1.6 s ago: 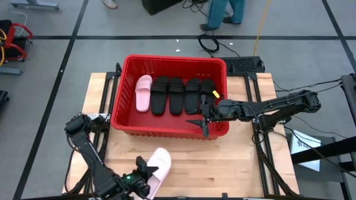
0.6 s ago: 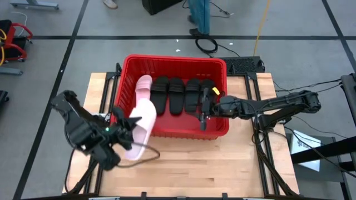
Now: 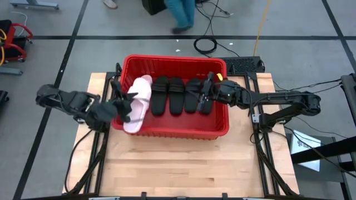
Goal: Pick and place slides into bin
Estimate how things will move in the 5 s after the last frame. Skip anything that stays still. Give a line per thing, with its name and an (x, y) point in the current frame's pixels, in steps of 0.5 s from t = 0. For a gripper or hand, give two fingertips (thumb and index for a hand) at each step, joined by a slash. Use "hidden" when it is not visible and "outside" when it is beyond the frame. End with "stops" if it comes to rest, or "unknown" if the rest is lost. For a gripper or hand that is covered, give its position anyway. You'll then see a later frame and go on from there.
pink slide sandal: (137, 105) (140, 94) (142, 87) (143, 88) (142, 88) stops
robot's left gripper: (138, 95)/(138, 95) (139, 81)/(139, 81) (142, 72)/(142, 72) (143, 76)/(143, 76) (140, 78)/(141, 78) (141, 78)/(141, 78) (140, 77)/(140, 77) (138, 73)/(138, 77) (137, 75)/(138, 81) (138, 77)/(139, 83) (138, 78)/(140, 84)
robot's right gripper: (188, 88)/(190, 83) (188, 88)/(190, 83) (187, 88)/(189, 83) (190, 80)/(192, 75) (186, 84)/(188, 79) stops

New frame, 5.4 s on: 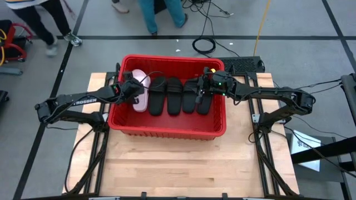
robot's left gripper: (136, 80)/(137, 86) (138, 81)/(139, 87) (138, 83)/(140, 90) (139, 87)/(142, 93) (141, 92)/(143, 100) (137, 98)/(139, 106) (134, 104)/(135, 113) (137, 112)/(136, 121) (132, 110)/(132, 119) (133, 103)/(134, 111) (131, 102)/(132, 111)
robot's right gripper: (186, 83)/(188, 78) (186, 83)/(188, 78) (186, 83)/(188, 79) (186, 83)/(188, 78) (186, 87)/(188, 82) (194, 100)/(194, 94) (194, 102)/(194, 96) (197, 107)/(196, 101) (202, 104)/(202, 98) (228, 99)/(227, 93) (242, 100)/(241, 94)

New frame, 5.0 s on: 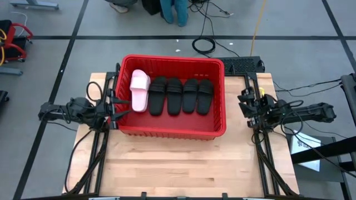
human hand: outside outside outside outside outside outside outside outside (175, 157)/(184, 143) (180, 134)/(186, 127) (181, 145)/(188, 134)
robot's left gripper: (131, 102)/(132, 111) (130, 104)/(131, 111) (133, 110)/(133, 119) stops
robot's right gripper: (242, 100)/(241, 94) (249, 102)/(248, 96) (243, 105)/(242, 100) (230, 104)/(230, 99) (221, 110)/(222, 105) stops

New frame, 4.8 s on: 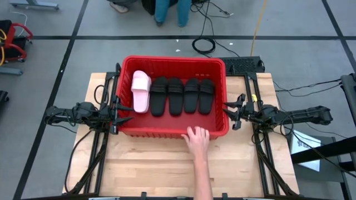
human hand: (182, 135)/(189, 127) (180, 161)/(187, 145) outside outside outside outside outside outside outside outside outside

